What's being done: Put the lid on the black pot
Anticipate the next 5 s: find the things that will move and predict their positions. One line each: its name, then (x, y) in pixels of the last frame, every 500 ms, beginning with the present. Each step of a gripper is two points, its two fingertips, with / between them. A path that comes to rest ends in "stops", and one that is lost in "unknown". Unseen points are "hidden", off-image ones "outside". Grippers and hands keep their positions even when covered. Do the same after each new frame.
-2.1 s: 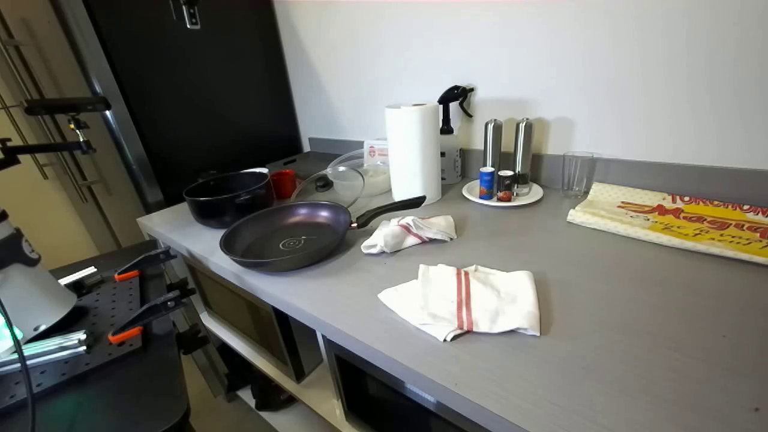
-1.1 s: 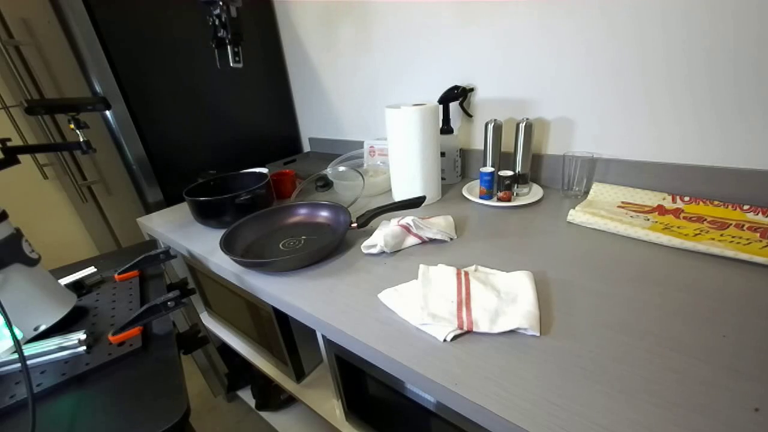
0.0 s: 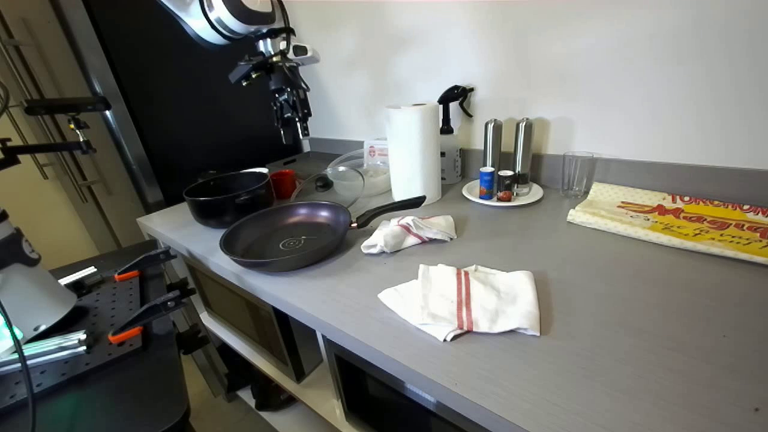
gripper: (306, 139)/(291, 143) (320, 159)/(302, 162) (328, 159)/(307, 162) (333, 165)/(312, 168) (332, 173)/(310, 175) (336, 178)/(313, 180) (337, 180)/(315, 182) (337, 179)/(314, 181) (335, 180)/(313, 182) (330, 184)/(318, 185) (330, 184)/(318, 185)

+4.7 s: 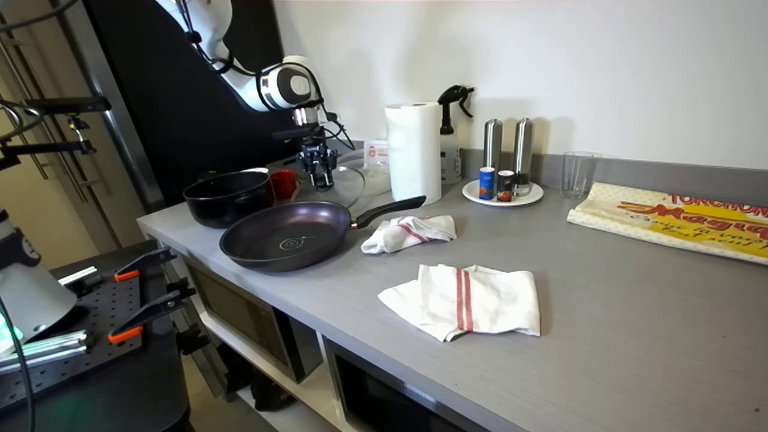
glass lid with black knob: (328, 191) (328, 189) (327, 182) (330, 172) (337, 161) (342, 147) (341, 132) (334, 117) (315, 107) (290, 100) (270, 107)
gripper: (330, 184)/(318, 185) (330, 183)/(318, 184) (328, 175)/(316, 176) (329, 166)/(317, 167) (337, 153)/(325, 154) (342, 141)/(331, 142) (343, 121)/(331, 122) (332, 109)/(320, 112) (315, 94)/(304, 98) (288, 86)/(277, 92) (269, 92)/(257, 98)

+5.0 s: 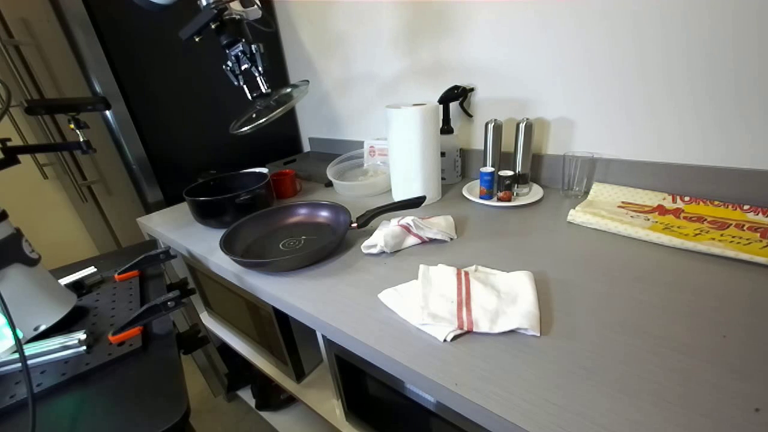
glass lid with black knob: (270, 107) (260, 125) (253, 140) (243, 152) (235, 163) (231, 169) (230, 173) (228, 177) stops
gripper: (269, 92)/(257, 98) (261, 110)/(248, 115) (256, 125)/(243, 130) (247, 137)/(234, 142) (239, 148)/(225, 152) (237, 155)/(222, 159) (236, 158)/(222, 162) (236, 162)/(221, 166) stops

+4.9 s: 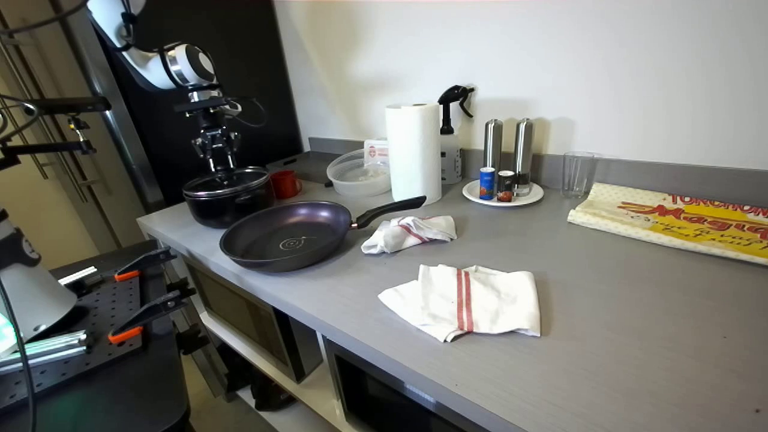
gripper: (234, 167)/(219, 170) (236, 167)/(220, 170) (236, 167)/(221, 170) (236, 167)/(221, 171) (236, 167)/(221, 171) (242, 163)/(213, 169) (243, 162)/(214, 168) (248, 156)/(220, 162) (255, 144)/(228, 150) stops

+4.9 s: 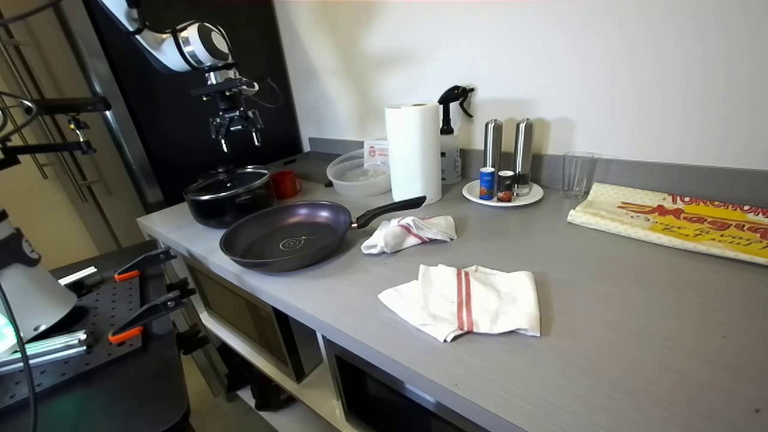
gripper: (259, 144)/(231, 151) (263, 153)/(236, 158) (262, 154)/(236, 158) (268, 150)/(242, 154) (276, 153)/(251, 156) (287, 157)/(262, 159) (292, 166)/(267, 168) (299, 168)/(274, 169) stops

